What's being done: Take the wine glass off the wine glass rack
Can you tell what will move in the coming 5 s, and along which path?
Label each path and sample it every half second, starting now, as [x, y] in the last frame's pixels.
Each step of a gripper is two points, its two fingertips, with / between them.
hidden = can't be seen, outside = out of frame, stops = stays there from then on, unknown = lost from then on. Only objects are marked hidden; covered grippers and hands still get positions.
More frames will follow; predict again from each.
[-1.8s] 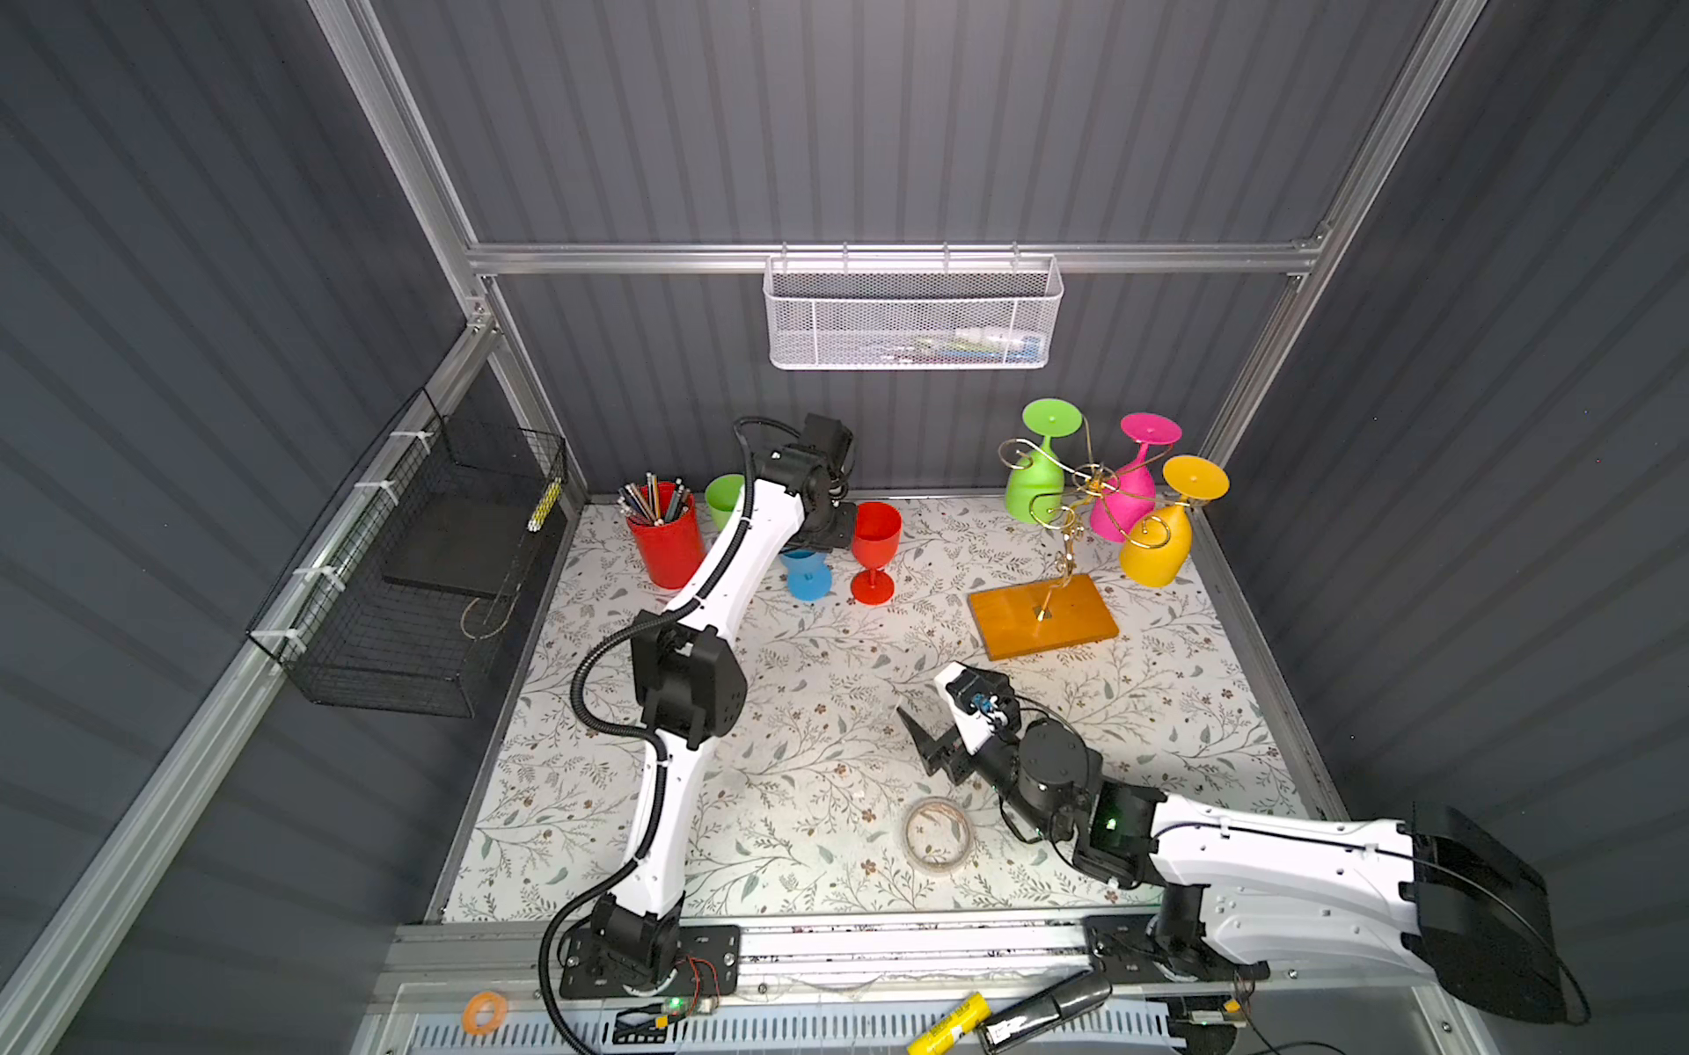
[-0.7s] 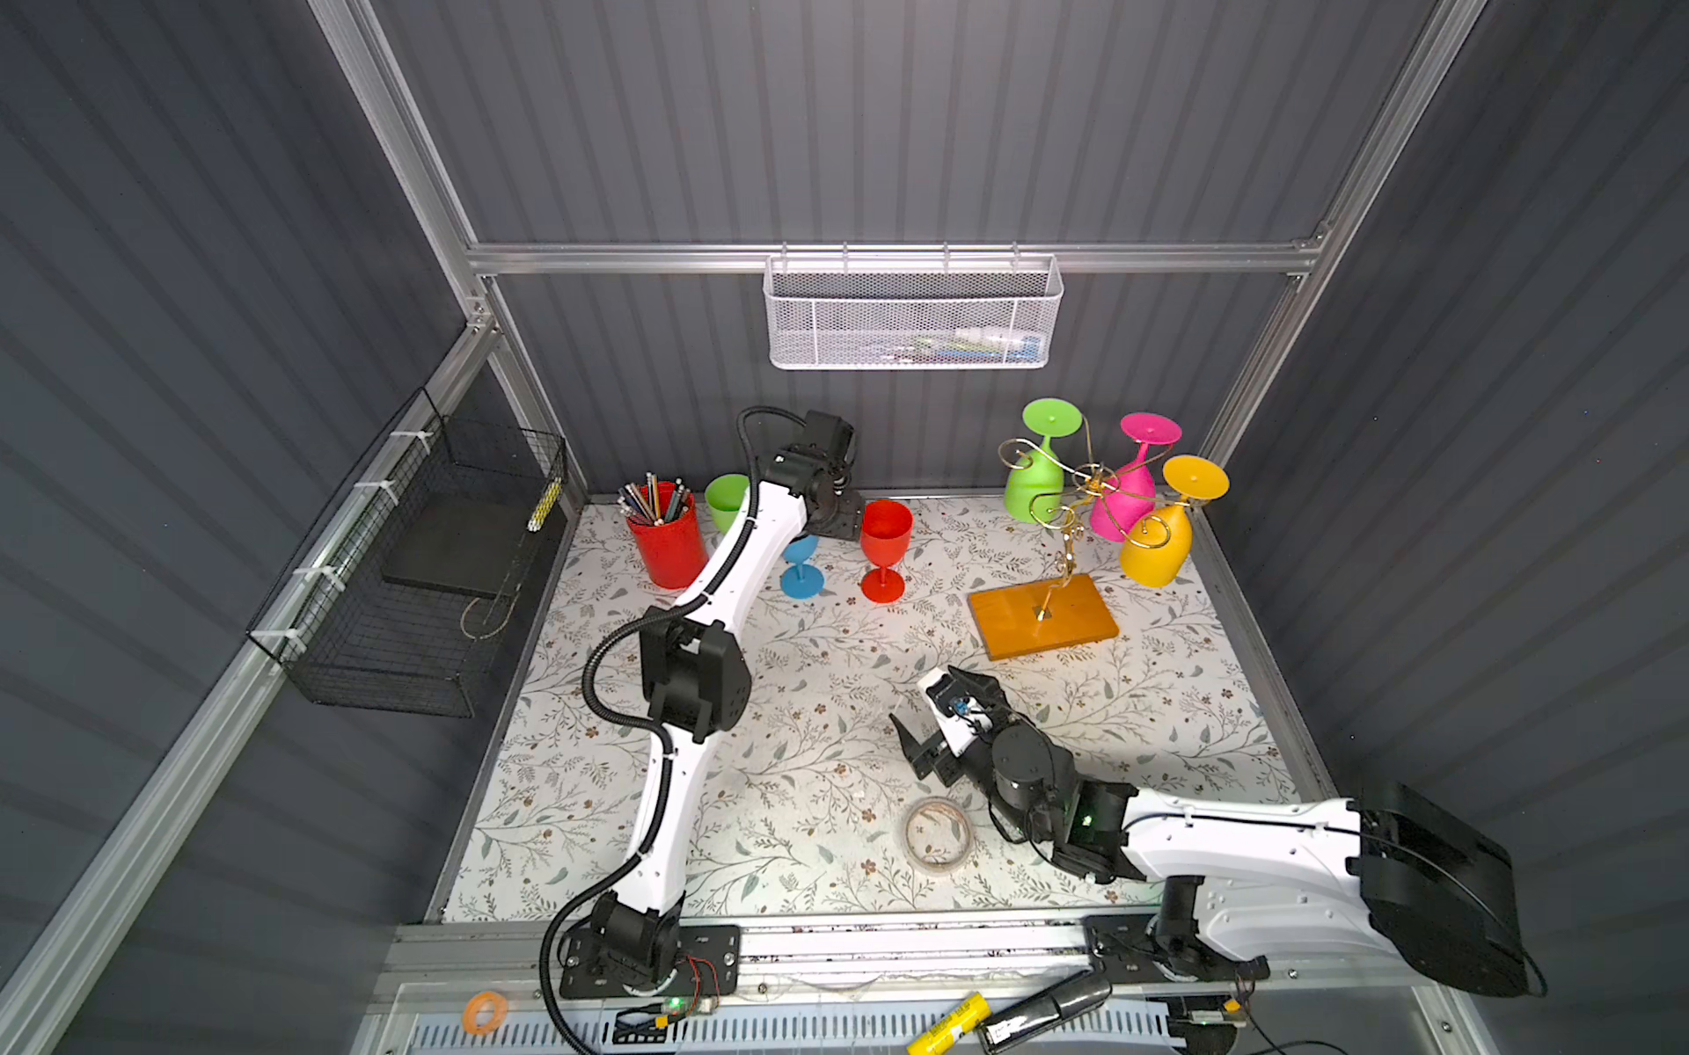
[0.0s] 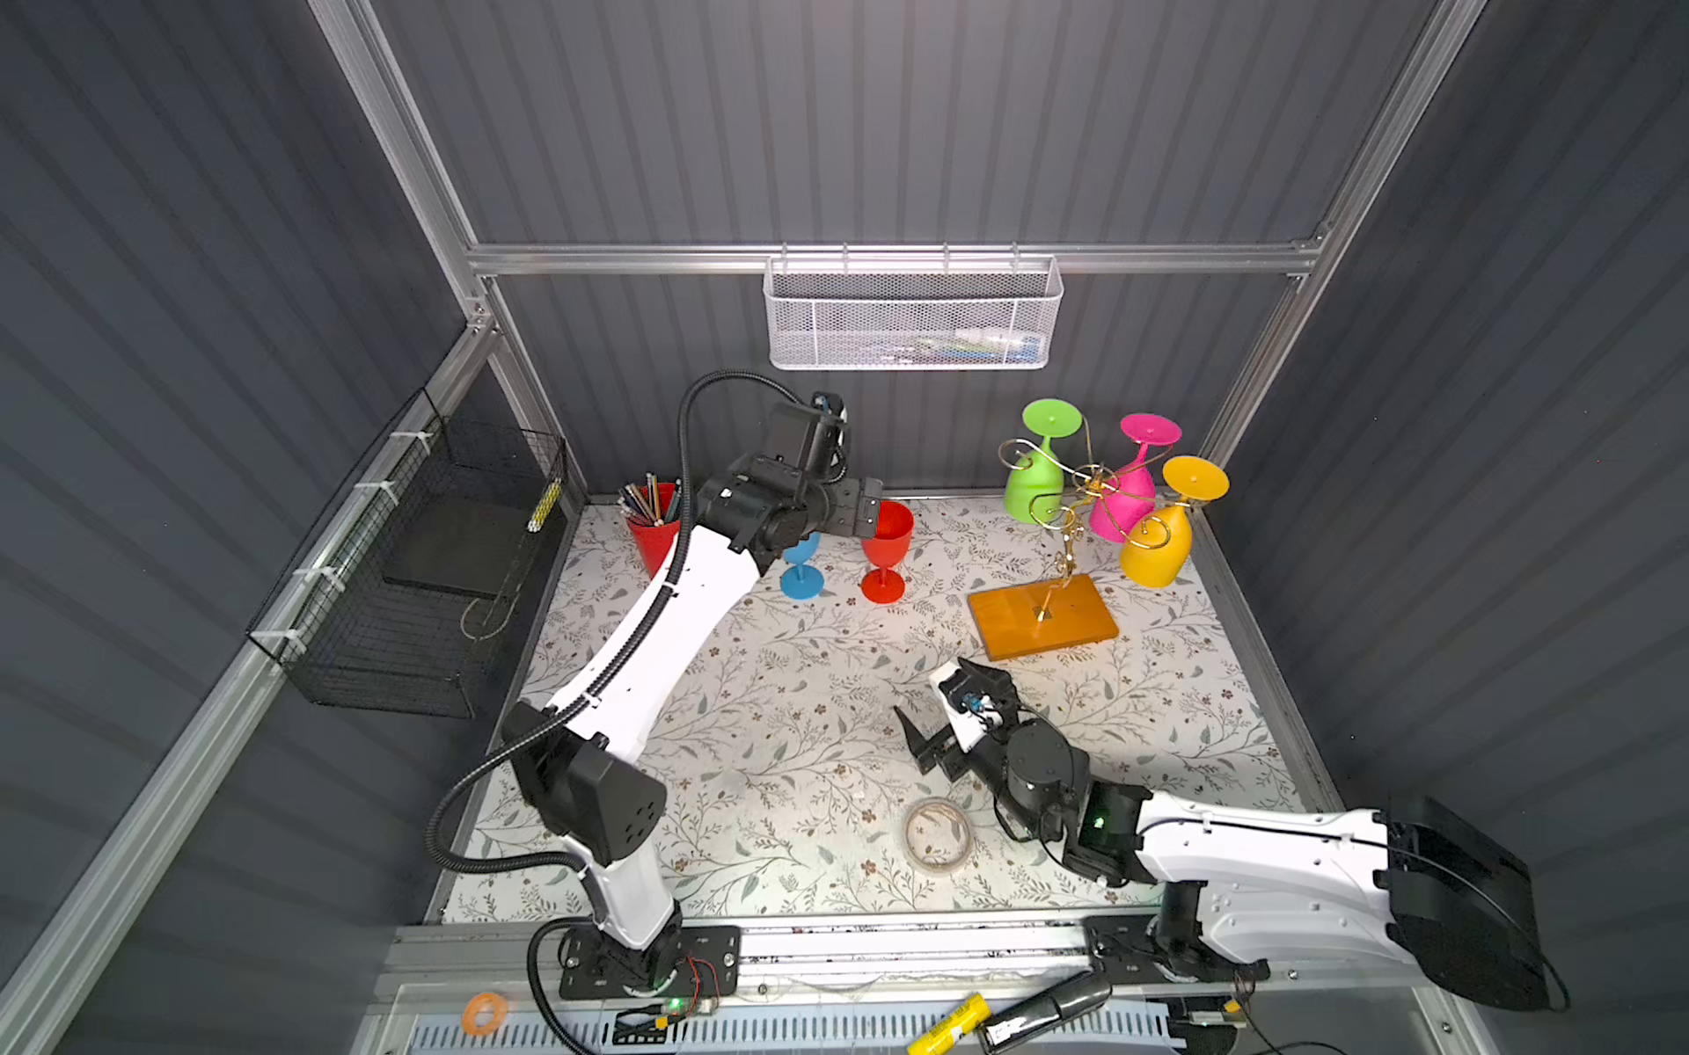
robot's left gripper: [794, 484]/[867, 497] [775, 543]/[846, 568] [828, 581]/[891, 626] [841, 579]/[902, 629] stops
robot's right gripper: [897, 707]/[956, 660] [918, 651]/[986, 611] [1056, 528]/[1135, 524] [1189, 484]/[1247, 515] [1239, 483]/[1247, 517] [1239, 474]/[1239, 498] [1234, 474]/[1234, 495] [1215, 479]/[1215, 495] [1217, 480]/[1217, 487] [1220, 477]/[1220, 479] [1223, 467]/[1223, 469]

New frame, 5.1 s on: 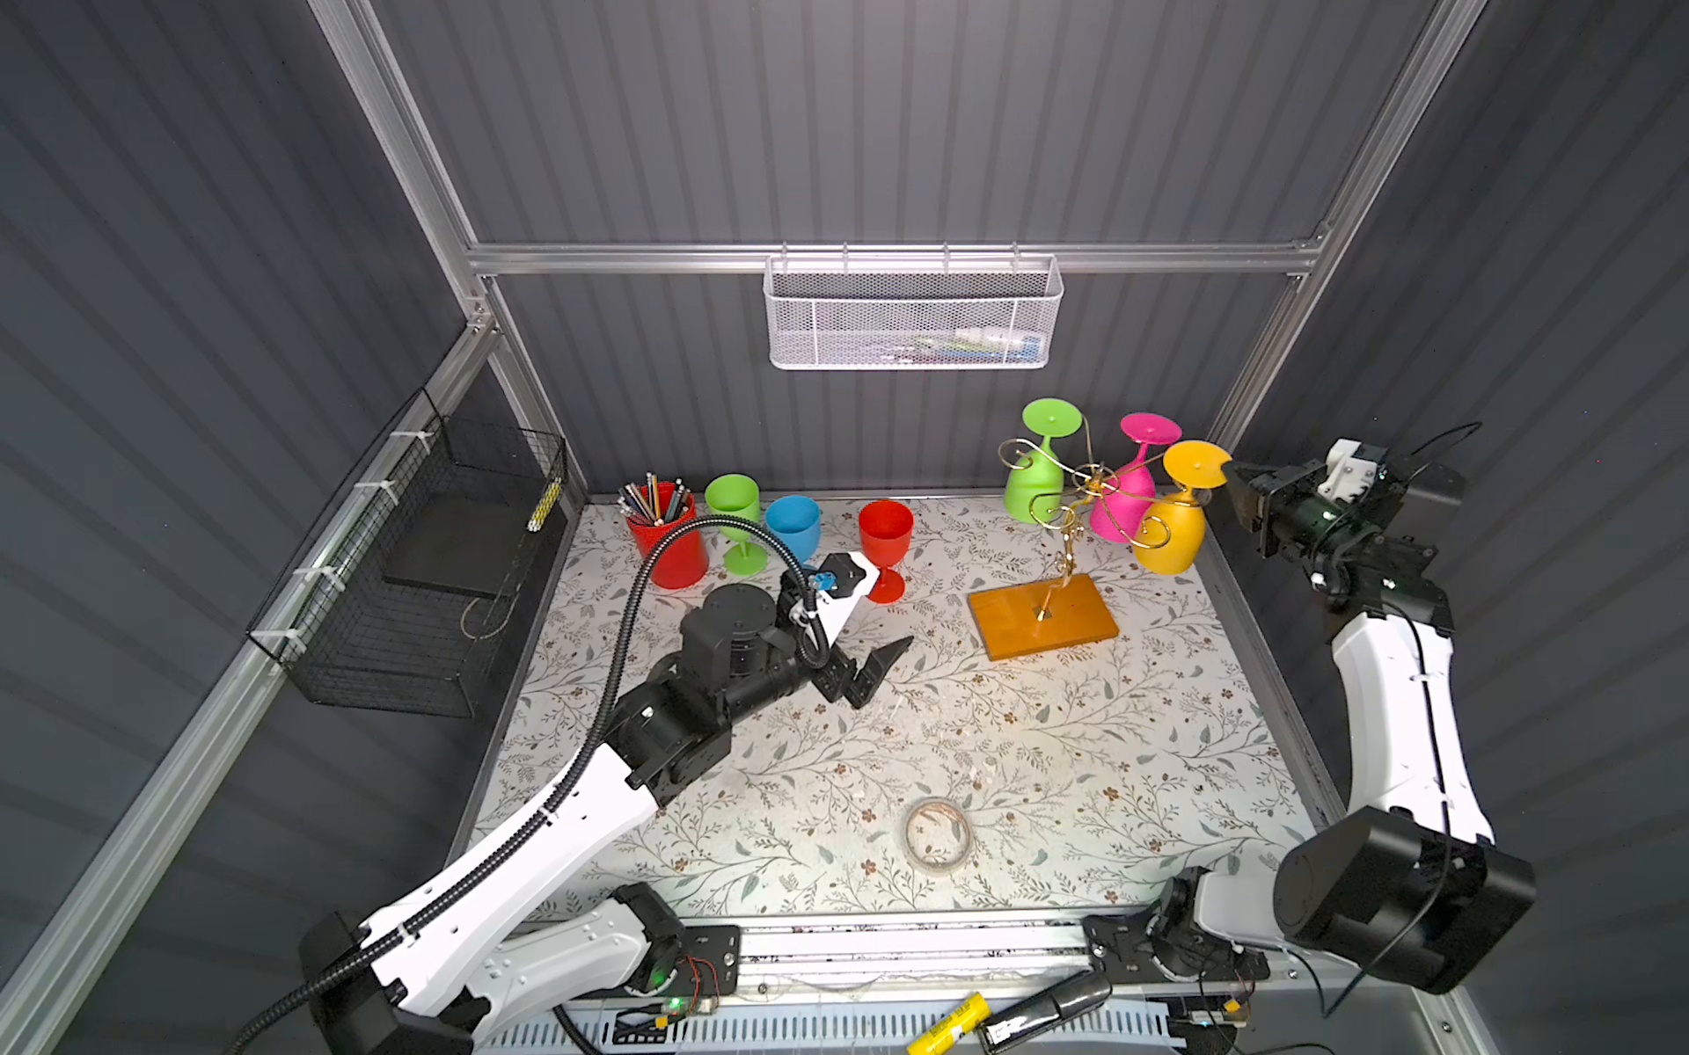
yellow wine glass: [1180, 512] [1165, 522] [1154, 528] [1157, 518] [1163, 512] [1190, 507] [1217, 532] [1222, 572] [1180, 619] [1124, 659] [1060, 680]
robot's right gripper: [1223, 466]/[1223, 468] [1216, 481]/[1216, 483] [1191, 484]/[1191, 486] [1188, 474]/[1188, 476] [1204, 464]/[1204, 466] [1229, 458]/[1229, 460] [1263, 480]/[1263, 482] [1266, 531]/[1266, 533] [1208, 589]/[1209, 591] [1149, 626]/[1150, 628] [1063, 637]/[1065, 638]

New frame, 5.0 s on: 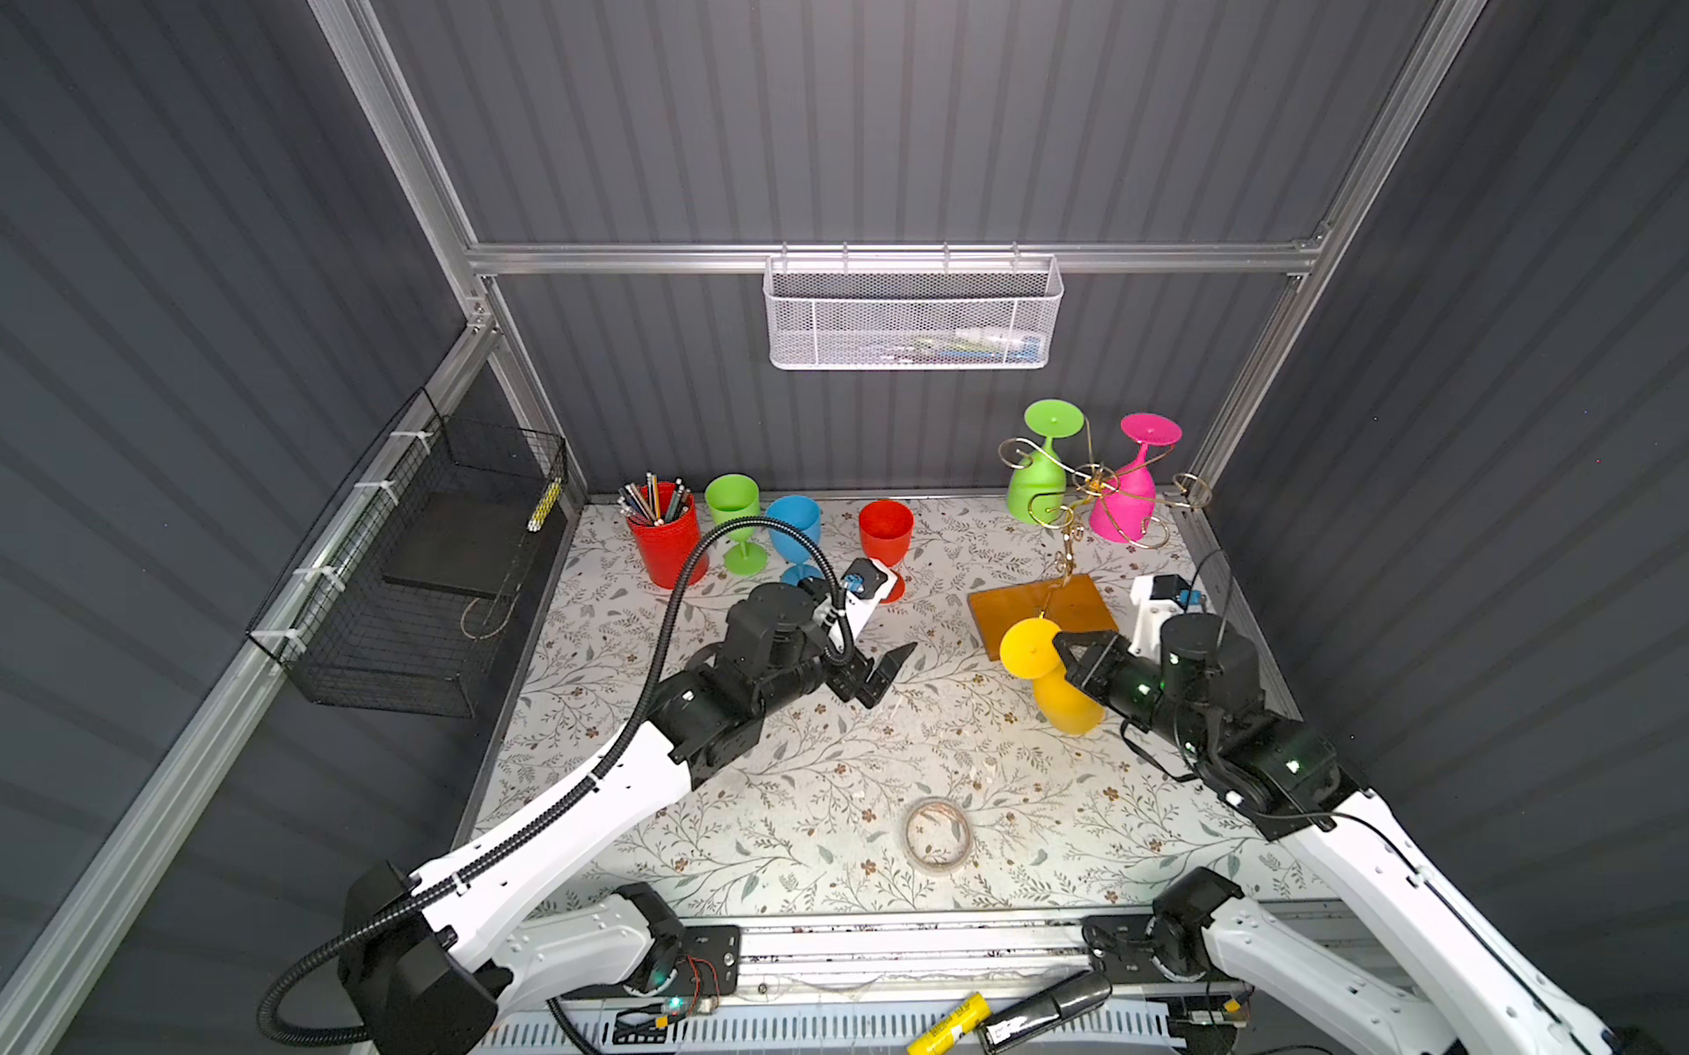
yellow wine glass: [1056, 680] [1000, 644] [953, 620] [922, 625] [897, 619] [891, 612] [883, 612] [878, 613] [877, 621] [878, 633] [876, 644]
robot's left gripper: [856, 591]/[913, 646] [821, 577]/[887, 622] [802, 549]/[880, 568] [766, 632]/[831, 611] [777, 679]/[824, 642] [805, 699]/[832, 663] [809, 693]/[829, 660] [814, 685]/[823, 668] [815, 680]/[816, 676] [792, 679]/[794, 676] [763, 698]/[764, 696]
robot's right gripper: [1058, 638]/[1059, 639] [989, 620]/[990, 620] [939, 624]/[941, 623] [902, 663]/[904, 661] [868, 675]/[870, 673] [859, 680]/[861, 677] [851, 683]/[852, 681] [840, 692]/[841, 689] [834, 701]/[839, 693] [828, 714]/[850, 674] [852, 702]/[885, 654]

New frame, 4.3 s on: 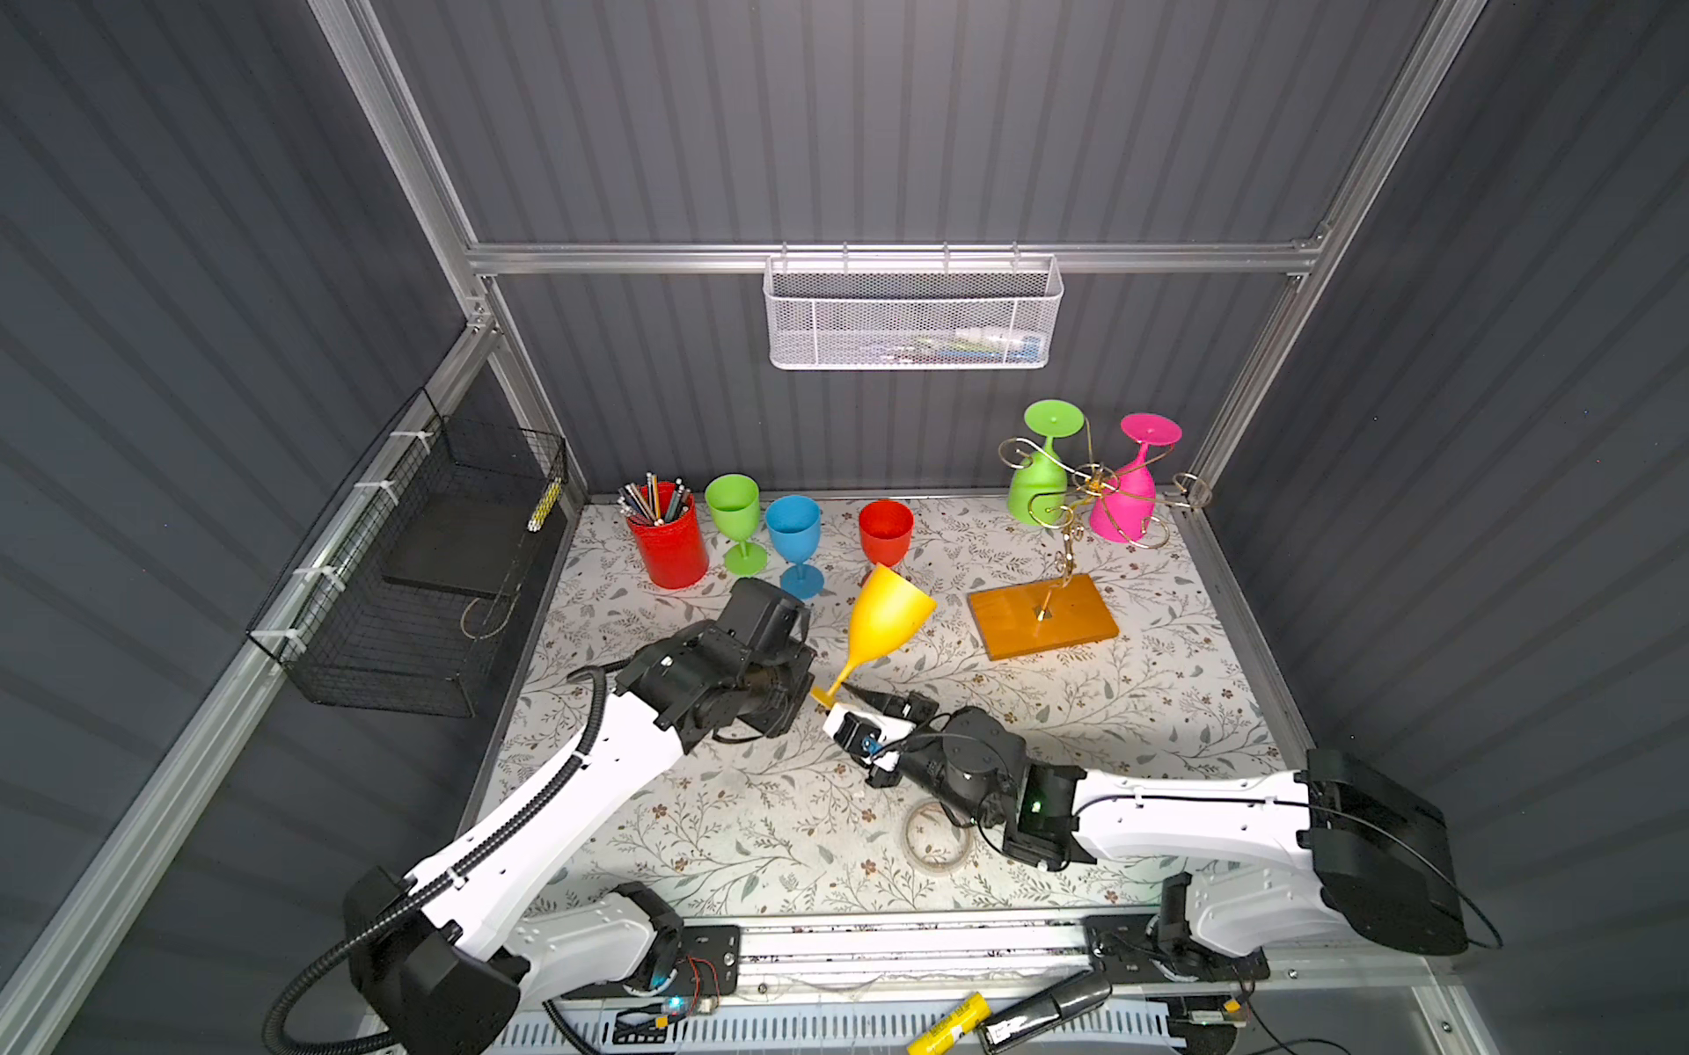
yellow wine glass: [879, 628] [877, 639] [874, 650] [872, 661] [872, 665] [871, 658] [868, 645] [877, 617] [881, 606] stops
robot's left gripper: [805, 680]/[806, 678] [775, 691]/[776, 688] [750, 709]/[751, 707] [783, 685]/[784, 683] [802, 672]/[804, 671] [803, 668]/[804, 666] [784, 674]/[805, 653] [751, 689]/[801, 650] [715, 680]/[769, 641] stops
robot's right gripper: [829, 710]/[843, 683] [838, 702]/[868, 656] [876, 673]/[910, 628] [892, 637]/[922, 614] [886, 642]/[914, 629] [877, 641]/[893, 635] [872, 639]/[874, 639] [871, 611]/[872, 610] stops

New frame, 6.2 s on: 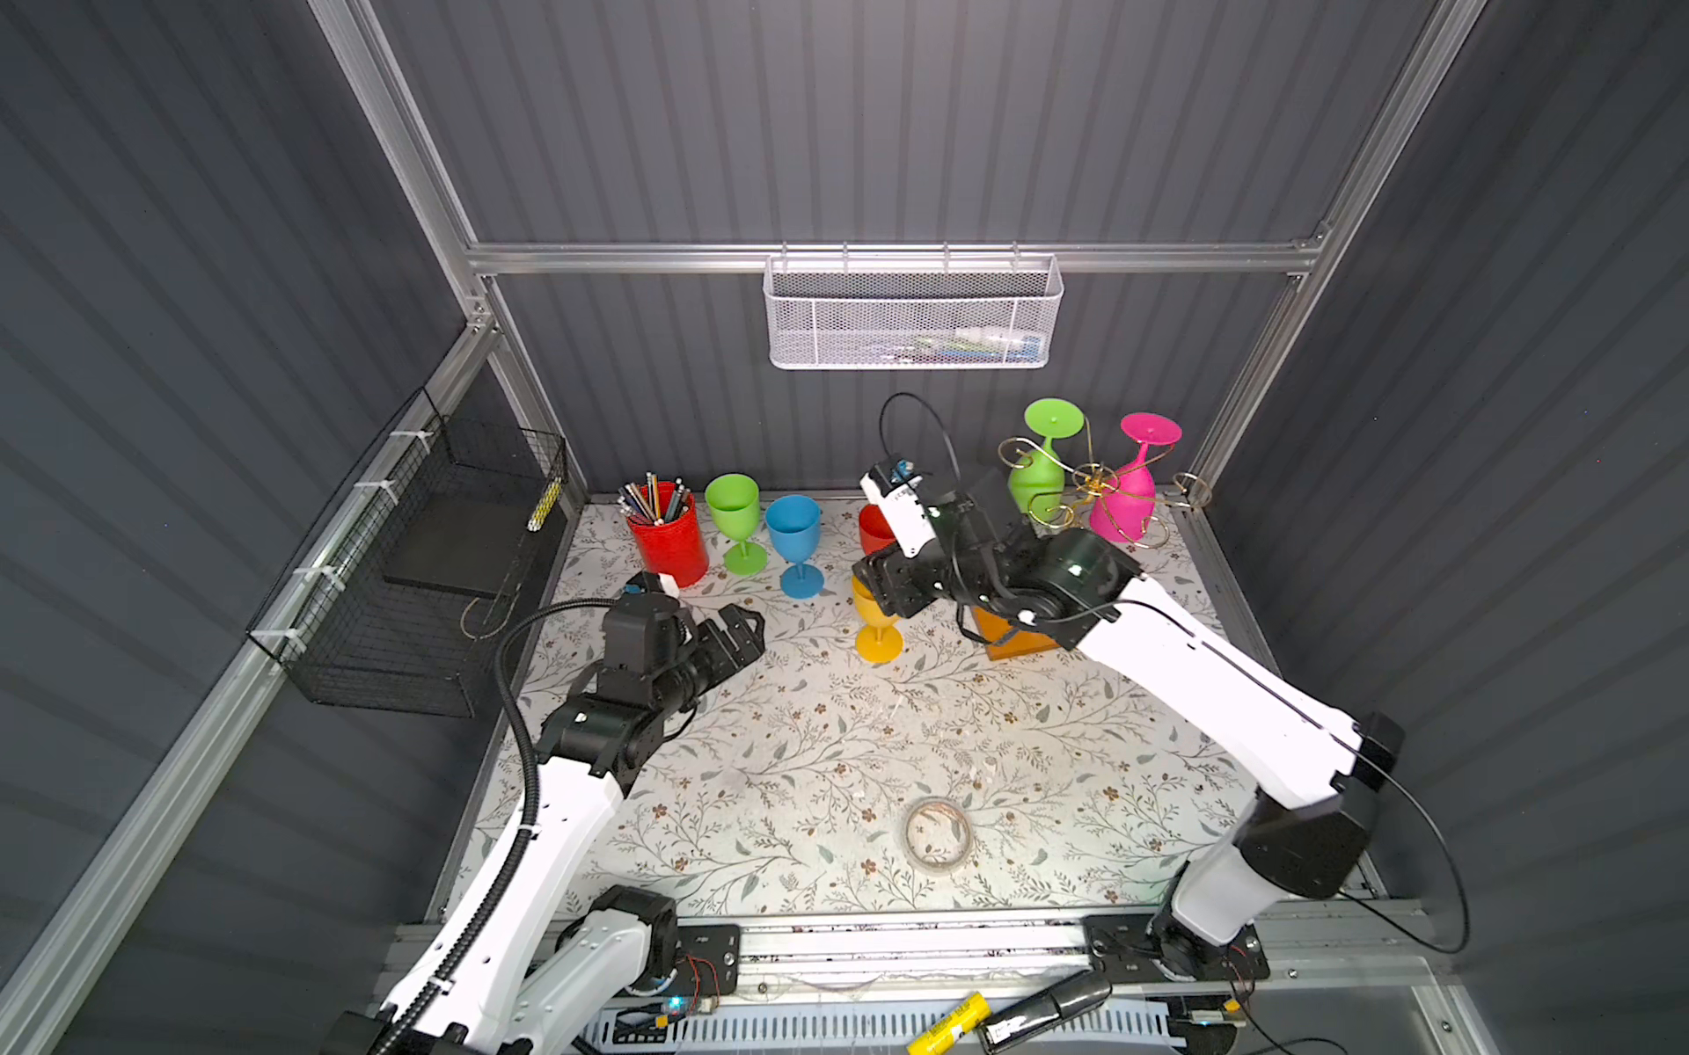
robot's left gripper: [705, 655]/[759, 619] [778, 575]/[843, 570] [875, 548]/[938, 584] [893, 600]/[944, 653] [896, 601]/[945, 657] stops
robot's right gripper: [857, 570]/[899, 543] [1037, 487]/[1089, 479] [1176, 452]/[1212, 474] [1217, 443]/[1229, 473] [1207, 431]/[1216, 456] [1199, 406]/[1208, 429] [1192, 398]/[1201, 418] [1180, 404]/[1190, 423] [1168, 411]/[1178, 430] [1167, 405]/[1175, 421] [1168, 399]/[1171, 408]

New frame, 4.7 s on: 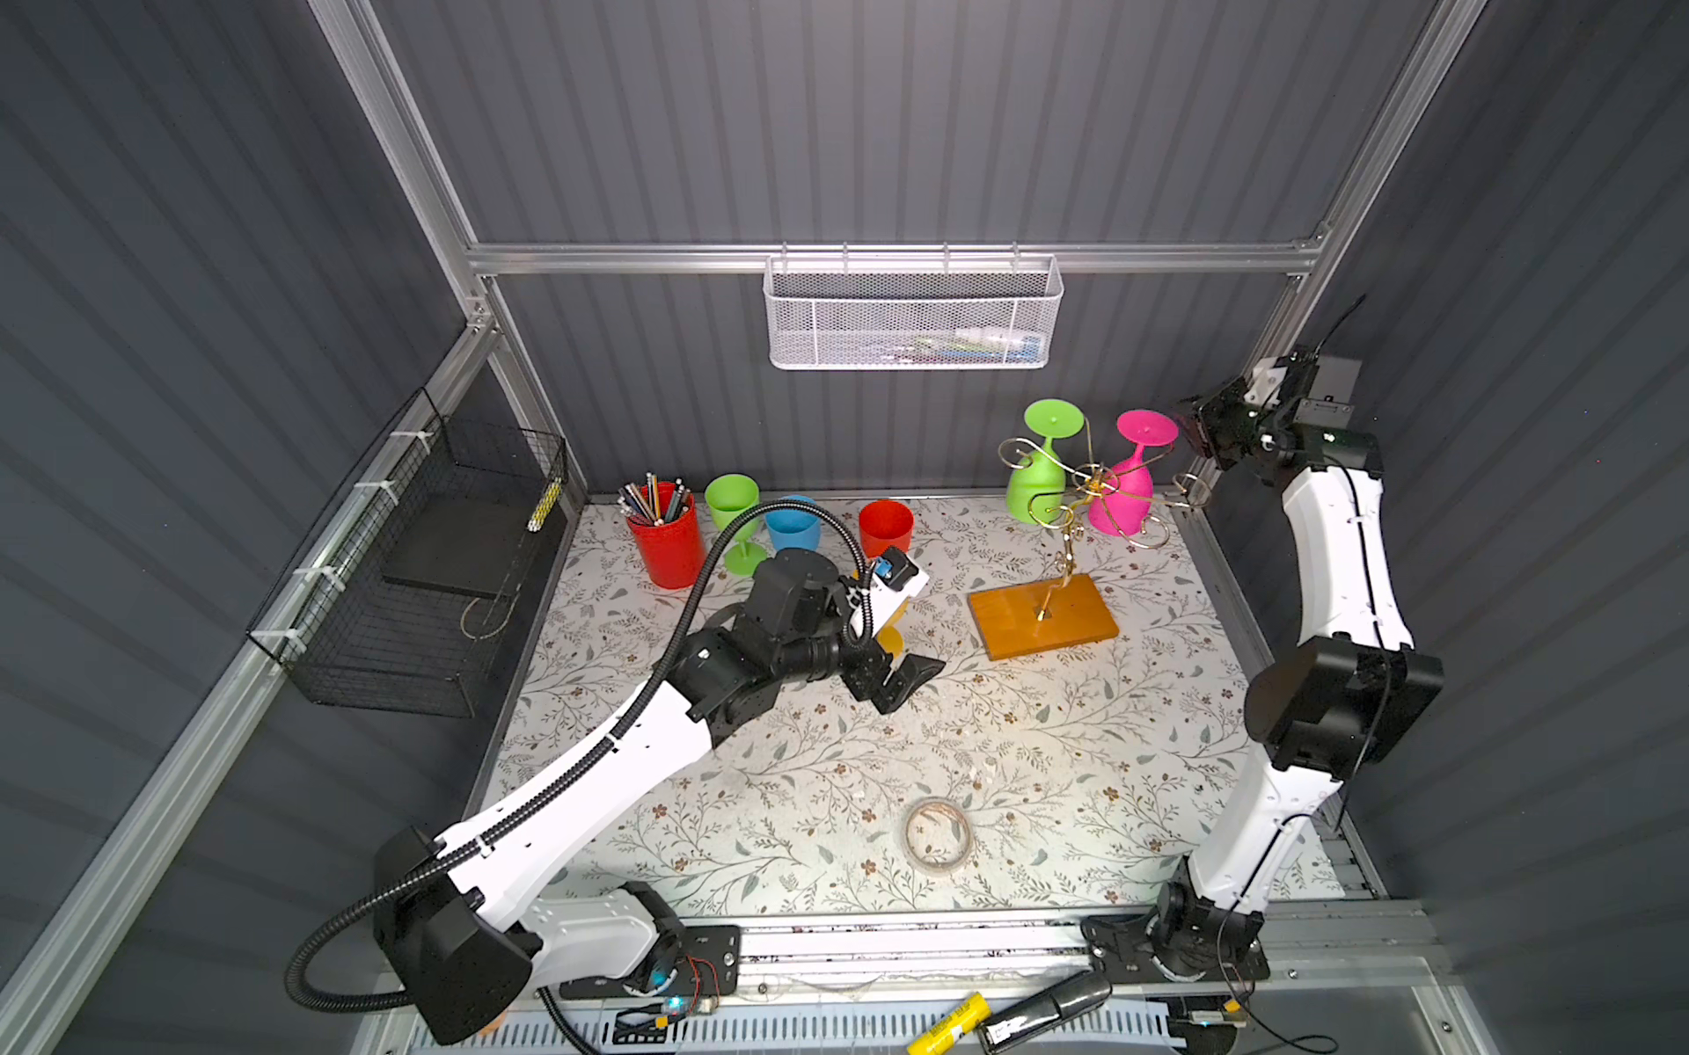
robot's right gripper: [1167, 401]/[1172, 415] [1165, 405]/[1167, 413] [1175, 407]/[1182, 424] [1166, 417]/[1172, 432] [1162, 413]/[1163, 416] [1167, 407]/[1168, 410] [1182, 405]/[1182, 408] [1178, 413]/[1178, 415] [1150, 405]/[1150, 407] [1146, 390]/[1146, 391] [1163, 378]/[1164, 380]

